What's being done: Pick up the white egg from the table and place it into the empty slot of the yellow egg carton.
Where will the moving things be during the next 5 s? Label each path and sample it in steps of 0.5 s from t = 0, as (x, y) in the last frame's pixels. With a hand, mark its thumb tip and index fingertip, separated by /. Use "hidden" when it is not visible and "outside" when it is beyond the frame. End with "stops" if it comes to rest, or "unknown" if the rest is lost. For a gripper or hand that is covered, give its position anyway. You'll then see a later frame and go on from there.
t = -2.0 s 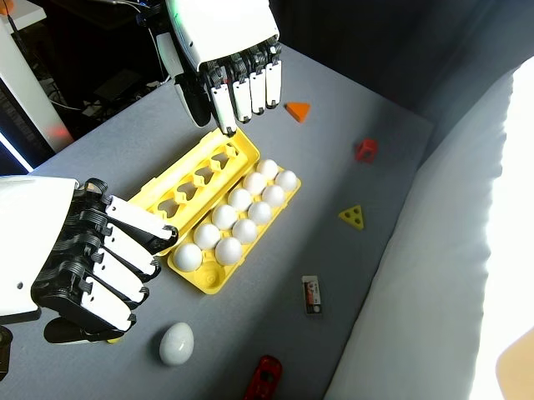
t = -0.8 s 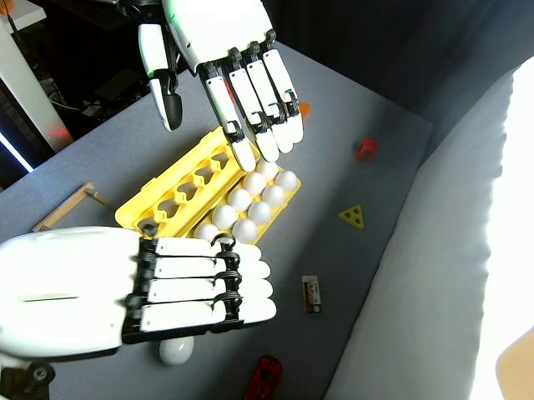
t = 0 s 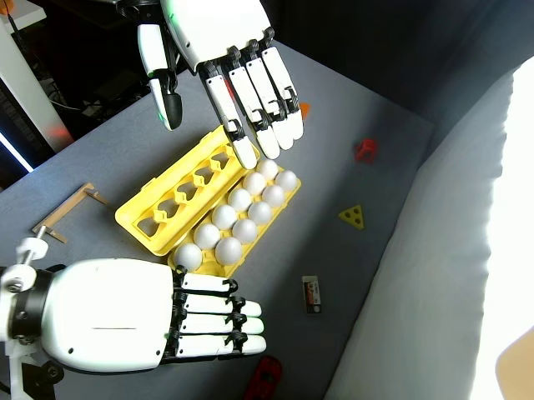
left robot hand: (171, 296)/(259, 310) (171, 312)/(255, 332) (171, 319)/(253, 341) (170, 323)/(249, 345) (171, 322)/(251, 344) (172, 323)/(252, 345) (172, 324)/(250, 344) (171, 325)/(238, 336) (171, 325)/(224, 337) (172, 328)/(210, 340) (177, 324)/(214, 333)

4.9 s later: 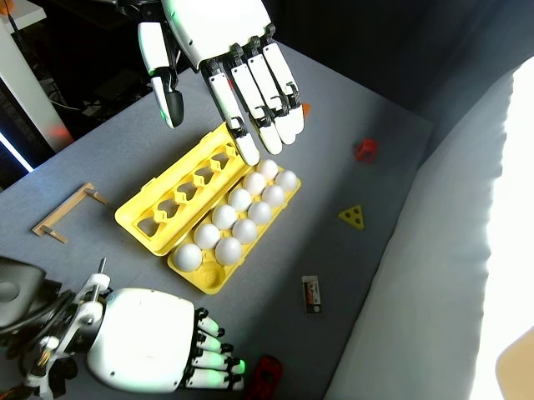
left robot hand: (174, 330)/(210, 340) (192, 298)/(229, 307) (204, 269)/(241, 278) (204, 259)/(249, 276) (206, 245)/(250, 267) (204, 234)/(243, 253) (206, 232)/(241, 247) stops

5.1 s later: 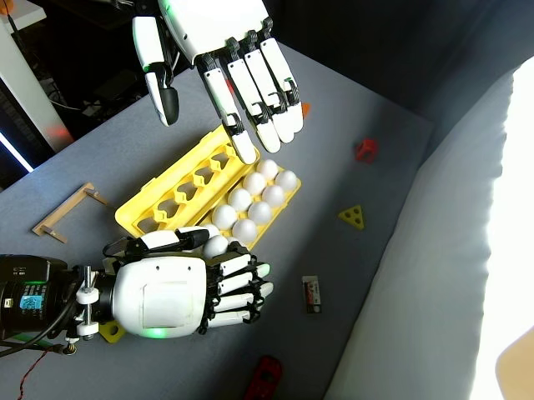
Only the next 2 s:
white egg: (217, 251) hidden (209, 274) stops
left robot hand: (208, 236)/(238, 248) (208, 228)/(253, 246) (203, 236)/(265, 257) (176, 244)/(219, 261) (154, 250)/(183, 265)
right robot hand: (169, 124)/(250, 162) (170, 124)/(250, 162) (170, 124)/(250, 162) (167, 124)/(239, 158) (164, 124)/(229, 154)

